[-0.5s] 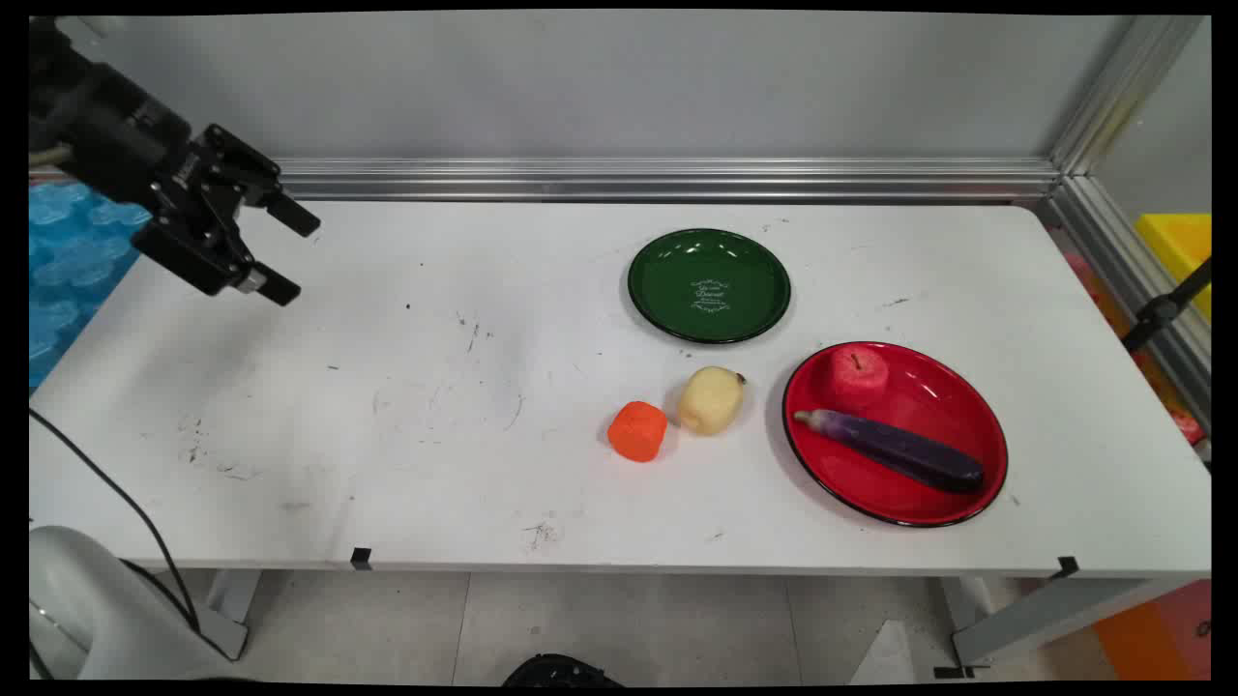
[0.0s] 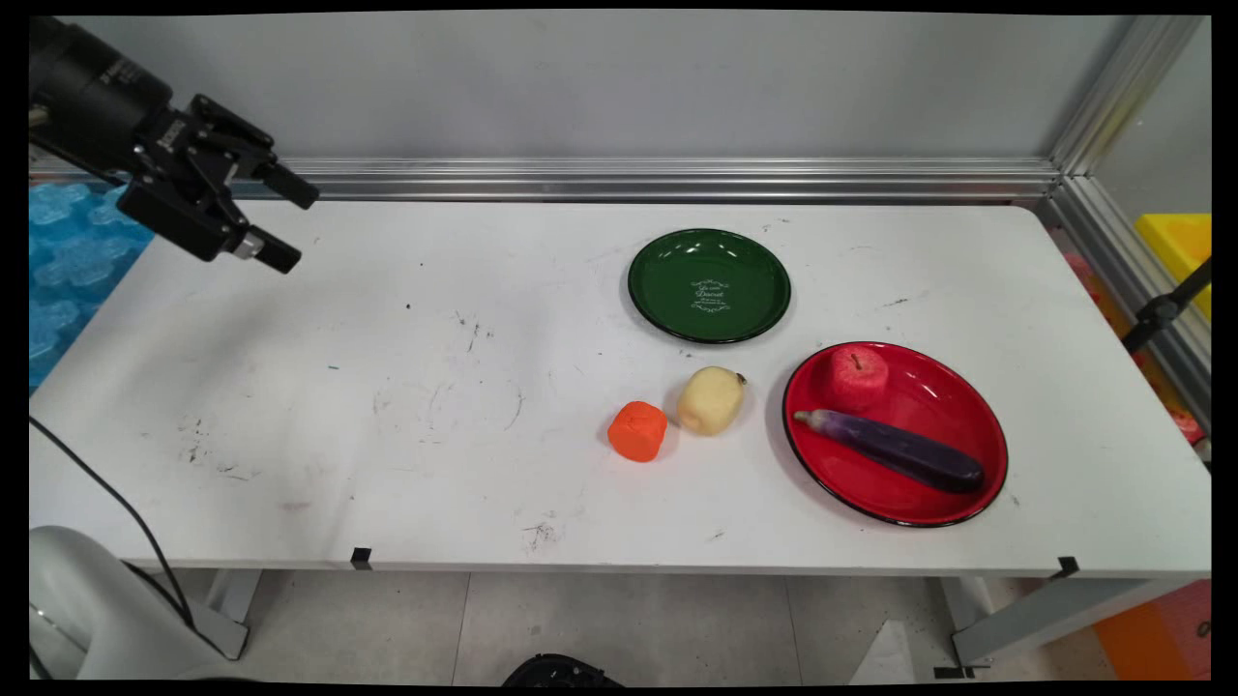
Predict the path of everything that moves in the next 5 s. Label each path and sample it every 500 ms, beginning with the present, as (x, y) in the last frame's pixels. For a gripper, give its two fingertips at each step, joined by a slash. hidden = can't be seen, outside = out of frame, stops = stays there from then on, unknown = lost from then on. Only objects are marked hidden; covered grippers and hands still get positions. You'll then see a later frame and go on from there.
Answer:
black robot gripper: (292, 261)/(311, 197) (431, 273)/(443, 202) (569, 284)/(574, 207) (696, 306)/(695, 224) (794, 350)/(791, 265) (845, 391)/(850, 310) (872, 427)/(894, 348) (891, 447)/(915, 373) (902, 459)/(924, 399) (905, 457)/(917, 422) (903, 441)/(915, 406)

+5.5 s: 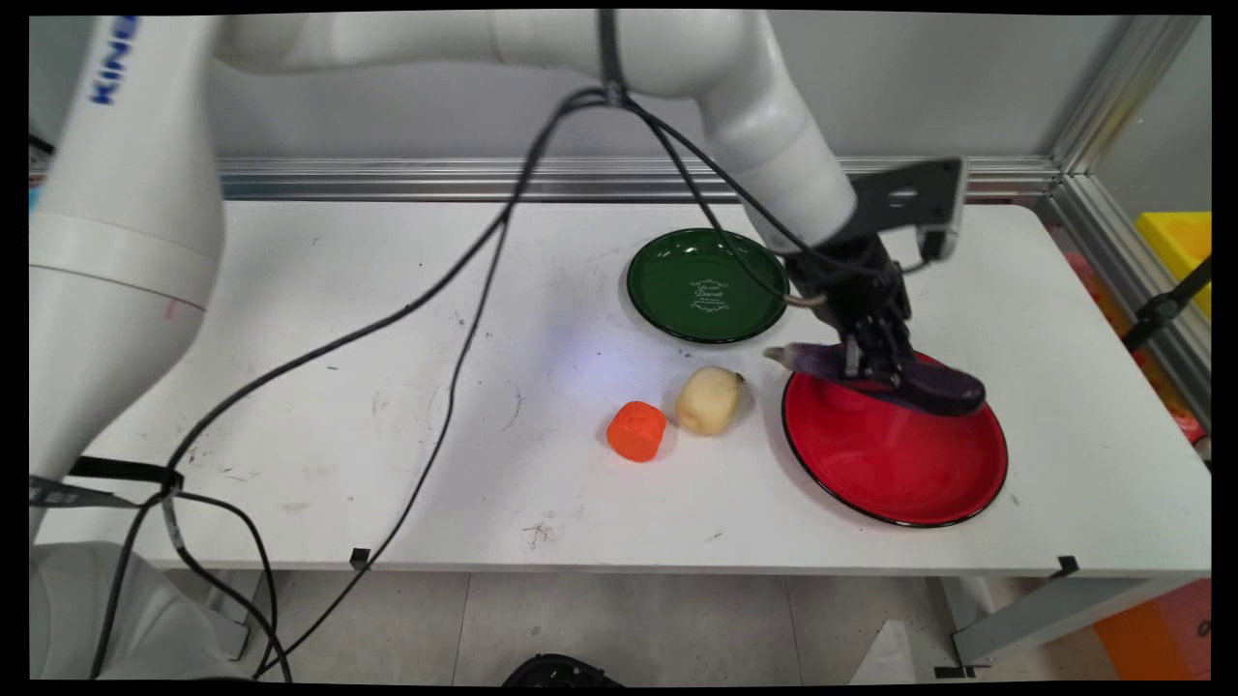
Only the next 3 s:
purple eggplant: (884, 379) (795, 343) (689, 348) (620, 395) (614, 444) (637, 476) (657, 488)
black robot gripper: (888, 389)/(898, 356) (801, 349)/(812, 318) (696, 354)/(706, 323) (626, 403)/(637, 372) (620, 455)/(630, 422) (641, 489)/(651, 456) (662, 508)/(677, 458)

